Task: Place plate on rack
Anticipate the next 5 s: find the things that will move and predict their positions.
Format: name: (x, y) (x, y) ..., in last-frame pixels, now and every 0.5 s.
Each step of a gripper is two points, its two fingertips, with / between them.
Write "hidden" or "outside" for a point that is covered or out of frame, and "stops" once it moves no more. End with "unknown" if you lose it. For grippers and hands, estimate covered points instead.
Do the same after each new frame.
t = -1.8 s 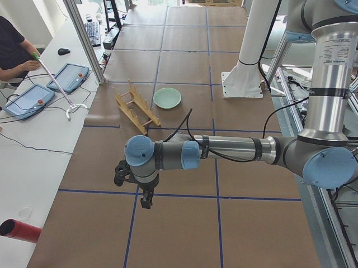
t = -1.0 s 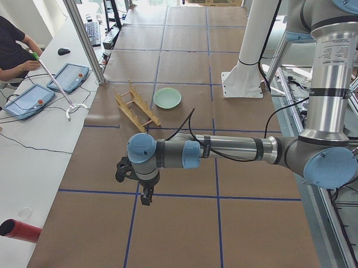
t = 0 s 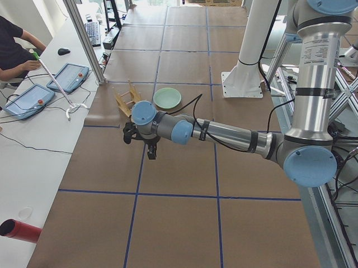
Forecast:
light green plate: (167, 98) (167, 98) (167, 98) (167, 98) (167, 98) (167, 98) (166, 95) (161, 81) (155, 68) (139, 69) (123, 71)
robot's left gripper: (154, 155)/(156, 138) (161, 112)/(159, 99) (167, 90)/(165, 81) (166, 87)/(165, 80) (165, 90)/(165, 84) (166, 93)/(167, 87) (167, 94)/(168, 90) (168, 86)/(168, 86) (151, 56)/(151, 56) (123, 49)/(123, 49) (109, 53)/(109, 53)

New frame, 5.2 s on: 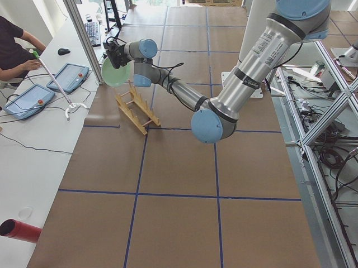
light green plate: (116, 71) (119, 76) (123, 80) (124, 81) (124, 80) (124, 83) (124, 85) (123, 86) stops
robot's left gripper: (110, 56)/(110, 55) (117, 61)/(117, 61) (120, 67)/(120, 66) (120, 66)/(119, 66) (120, 65)/(120, 64) (120, 68)/(120, 67) (121, 72)/(121, 72) (121, 80)/(118, 71) (121, 108)/(119, 94) (123, 143)/(127, 128) (140, 182)/(146, 164)

